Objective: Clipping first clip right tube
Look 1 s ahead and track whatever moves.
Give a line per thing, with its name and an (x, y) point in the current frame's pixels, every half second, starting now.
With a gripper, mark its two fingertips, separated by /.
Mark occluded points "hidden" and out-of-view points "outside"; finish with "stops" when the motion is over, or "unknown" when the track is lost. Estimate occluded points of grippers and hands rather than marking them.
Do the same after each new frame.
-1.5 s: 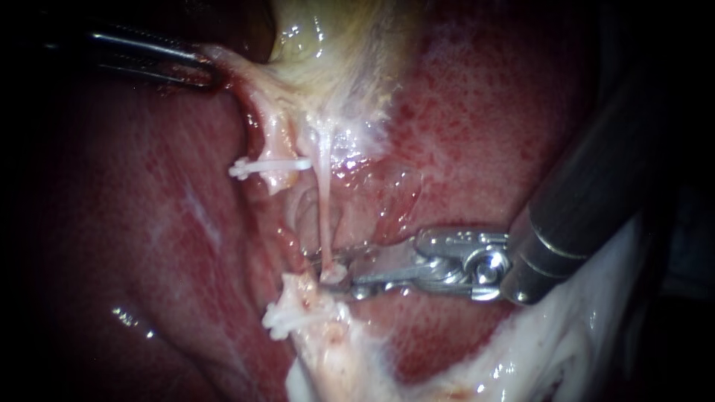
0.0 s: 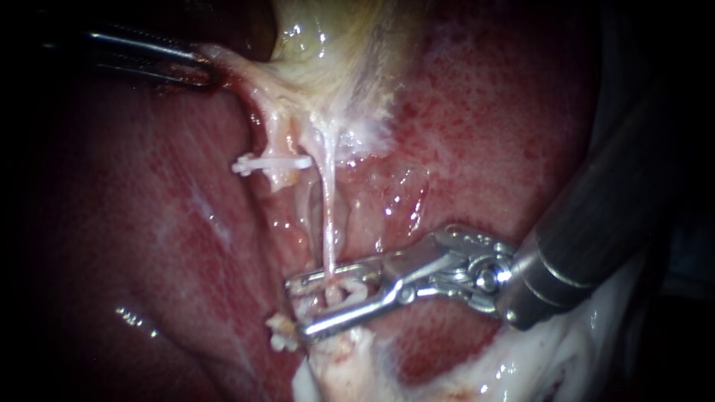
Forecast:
right gripper: (287, 284)/(302, 334) (289, 294)/(305, 345) (288, 307)/(298, 337)

